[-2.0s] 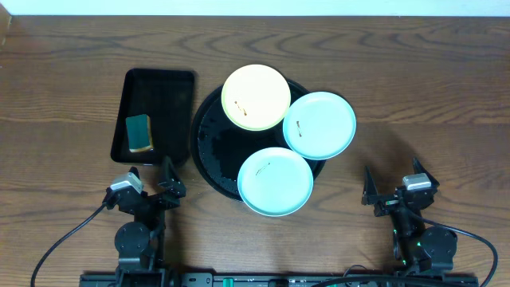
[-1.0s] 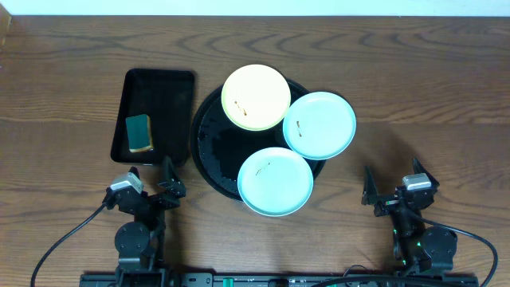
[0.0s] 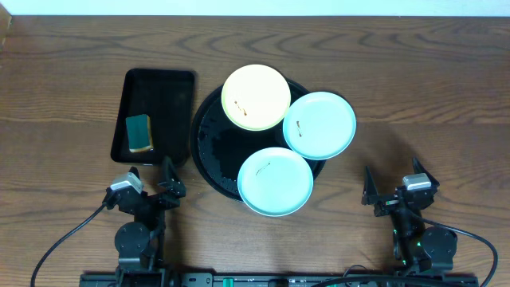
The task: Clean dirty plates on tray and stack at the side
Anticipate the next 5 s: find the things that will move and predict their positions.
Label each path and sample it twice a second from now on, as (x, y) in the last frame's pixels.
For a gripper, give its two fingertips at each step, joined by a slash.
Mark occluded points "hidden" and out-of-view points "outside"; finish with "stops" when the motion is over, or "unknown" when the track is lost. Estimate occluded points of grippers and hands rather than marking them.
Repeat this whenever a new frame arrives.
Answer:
robot's left gripper: (137, 168)/(168, 159) (137, 168)/(168, 159) (135, 167)/(166, 158) (113, 178)/(149, 163) (106, 131)/(153, 114) (113, 128)/(158, 112) (117, 131)/(162, 115) (118, 135)/(162, 119) stops
robot's right gripper: (366, 166)/(410, 159) (366, 166)/(410, 159) (366, 166)/(410, 159) (366, 166)/(410, 159) (366, 166)/(410, 159) (362, 166)/(402, 159) (361, 118)/(401, 122) (323, 152)/(345, 155) (304, 185)/(322, 189) (298, 189)/(311, 192) (306, 194)/(306, 194)

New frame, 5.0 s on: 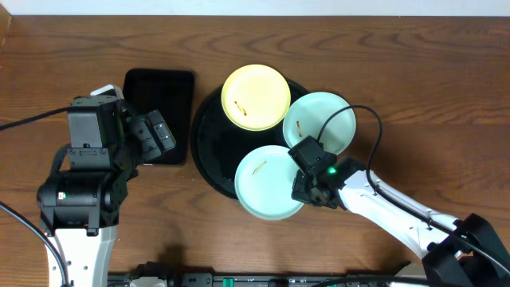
light green plate: (272, 183) (268, 165) (268, 153) (266, 152) (265, 151) stops
green and yellow sponge: hidden hidden (139, 133) (139, 133) (141, 133) (146, 132) (151, 131) (152, 131) (155, 129) stops
robot's left gripper: (119, 138)/(163, 122) (119, 138)/(164, 123) (125, 134)/(166, 122) (120, 127)/(153, 119) (125, 129)/(157, 124) (141, 131)/(161, 128) (142, 128)/(172, 122) (144, 126)/(169, 121) (156, 123)/(158, 123) (152, 134)/(166, 132) (145, 126)/(171, 121)
robot's right gripper: (306, 194)/(306, 194) (303, 160)/(303, 160) (302, 145)/(302, 145) (300, 142)/(300, 142) (299, 143)/(299, 143) (299, 143)/(299, 143) (299, 143)/(299, 143) (299, 143)/(299, 143) (298, 148)/(298, 148) stops

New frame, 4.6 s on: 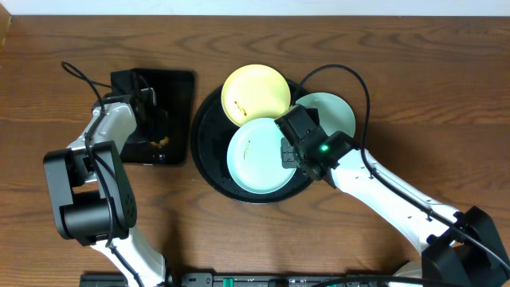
light green plate: (263, 155) (263, 155) (263, 157) (264, 167) (264, 167) (263, 167) (260, 161) (259, 158) (261, 156) (263, 150) (267, 145)
green and yellow sponge: (157, 129) (157, 129) (157, 128) (157, 128) (157, 128) (157, 128) (157, 128) (157, 127) (149, 107) (140, 82) (139, 81)
robot's left gripper: (157, 133)/(161, 133) (145, 122)/(170, 117) (146, 120)/(168, 117) (146, 121)/(168, 117) (146, 122)/(169, 118) (146, 123)/(169, 119) (147, 124)/(169, 120) (156, 124)/(158, 123) (142, 96)/(144, 96) (136, 80)/(138, 79) (129, 76)/(131, 76)
robot's right gripper: (297, 149)/(297, 149) (296, 147)/(296, 147) (296, 148)/(296, 148) (299, 163)/(300, 163) (297, 175)/(307, 176) (298, 175)/(300, 175) (294, 157)/(294, 157) (295, 154)/(295, 154) (294, 147)/(294, 147) (300, 138)/(300, 138) (303, 135)/(303, 135)

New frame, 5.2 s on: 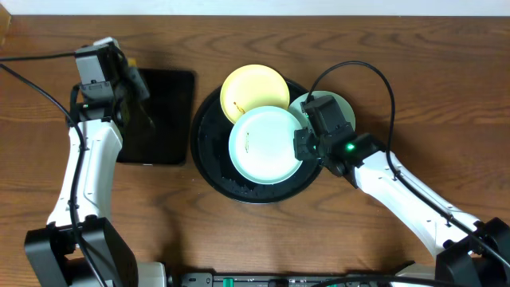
green and yellow sponge: (135, 77) (147, 80) (147, 80) (149, 94) (154, 110) (154, 114) hidden hidden (154, 113) (154, 113) (141, 82)
robot's left gripper: (129, 76)/(131, 76) (134, 69)/(136, 69) (148, 90)/(149, 90) (144, 89)/(146, 89) (144, 110)/(165, 104) (144, 118)/(165, 113) (149, 126)/(166, 122) (149, 124)/(166, 120) (140, 110)/(167, 103) (148, 113)/(160, 109) (140, 85)/(142, 84)

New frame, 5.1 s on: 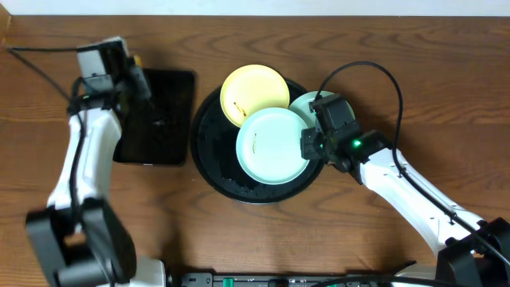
light green plate: (273, 146) (276, 140) (275, 136) (274, 133) (271, 132) (266, 134) (264, 139) (259, 153) (260, 158) stops
green and yellow sponge: (138, 75) (136, 61) (143, 67) (143, 66) (135, 59) (131, 56) (142, 68) (159, 81) (164, 88) (194, 101) (228, 125)
robot's left gripper: (135, 74)/(137, 74) (134, 62)/(137, 62) (143, 71)/(146, 71) (140, 65)/(143, 65) (142, 65)/(145, 65) (129, 57)/(132, 57) (141, 70)/(143, 69) (164, 84)/(166, 84) (157, 83)/(159, 83) (198, 101)/(200, 101) (230, 127)/(232, 128)
robot's right gripper: (309, 138)/(309, 138) (311, 128)/(311, 128) (308, 122)/(308, 122) (309, 123)/(309, 123) (305, 127)/(305, 127) (302, 129)/(302, 129) (300, 132)/(300, 132) (294, 150)/(294, 150) (294, 158)/(294, 158) (298, 154)/(298, 154) (298, 153)/(298, 153)

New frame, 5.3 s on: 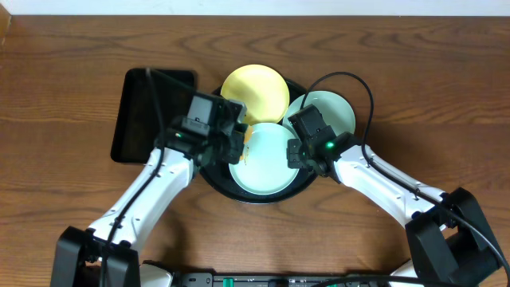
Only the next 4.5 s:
green and yellow sponge: (241, 142) (246, 147) (250, 150) (252, 147) (253, 145) (254, 142) (255, 137) stops
robot's left gripper: (240, 143)/(242, 144) (249, 156)/(251, 157) (248, 157)/(250, 158) (249, 156)/(251, 157) (251, 151)/(253, 151) (255, 141)/(257, 141) (261, 123)/(263, 124) (260, 113)/(262, 114) (257, 126)/(259, 126) (257, 131)/(259, 132)

